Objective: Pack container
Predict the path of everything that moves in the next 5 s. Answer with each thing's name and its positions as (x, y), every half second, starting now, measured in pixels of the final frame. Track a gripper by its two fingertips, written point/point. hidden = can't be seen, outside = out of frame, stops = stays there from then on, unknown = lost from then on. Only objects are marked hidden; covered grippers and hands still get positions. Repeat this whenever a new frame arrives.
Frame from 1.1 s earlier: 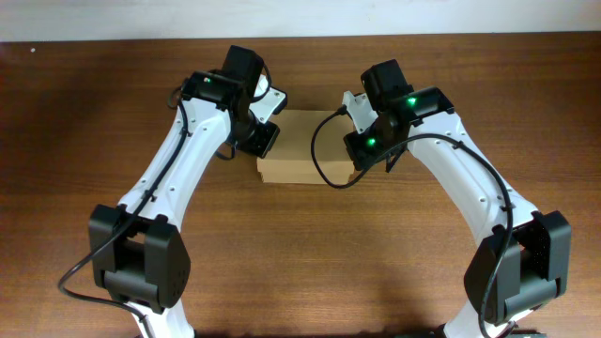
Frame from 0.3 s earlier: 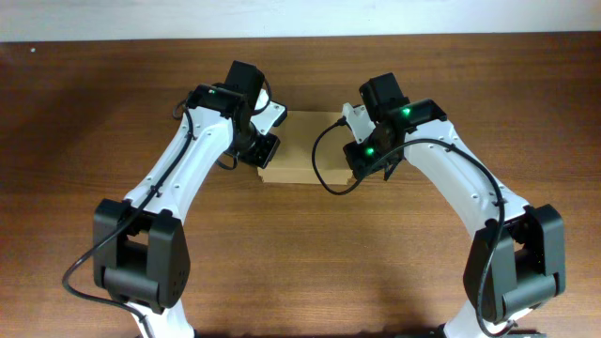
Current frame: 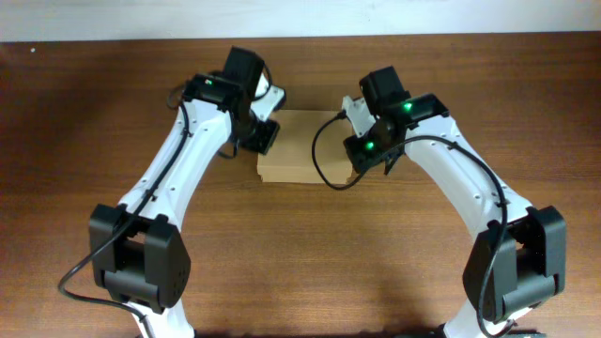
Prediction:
robot's left gripper: (262, 143)/(262, 143) (197, 65)/(199, 66) (145, 64)/(182, 68) (135, 63)/(191, 69) stops
robot's right gripper: (355, 159)/(355, 159) (407, 84)/(407, 84) (450, 57)/(450, 57) (423, 61)/(477, 49) (423, 68)/(476, 56) (424, 74)/(477, 62) (475, 112)/(545, 104) (459, 200)/(519, 198) (451, 210)/(508, 208) (440, 222)/(492, 220) (440, 218)/(494, 214)

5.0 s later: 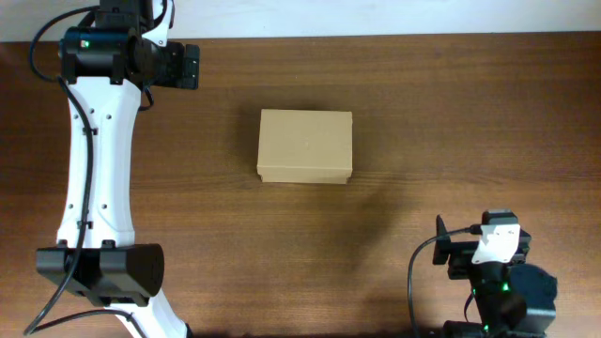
robot's left gripper: (134, 63)/(190, 69) (134, 63)/(190, 69) (134, 63)/(190, 69) (134, 63)/(190, 69) (130, 57)/(193, 65) (85, 164)/(159, 164) (124, 208)/(184, 204) (143, 218)/(196, 215) stops
robot's right gripper: (440, 218)/(494, 214) (435, 224)/(488, 220) (427, 229)/(475, 225) stops

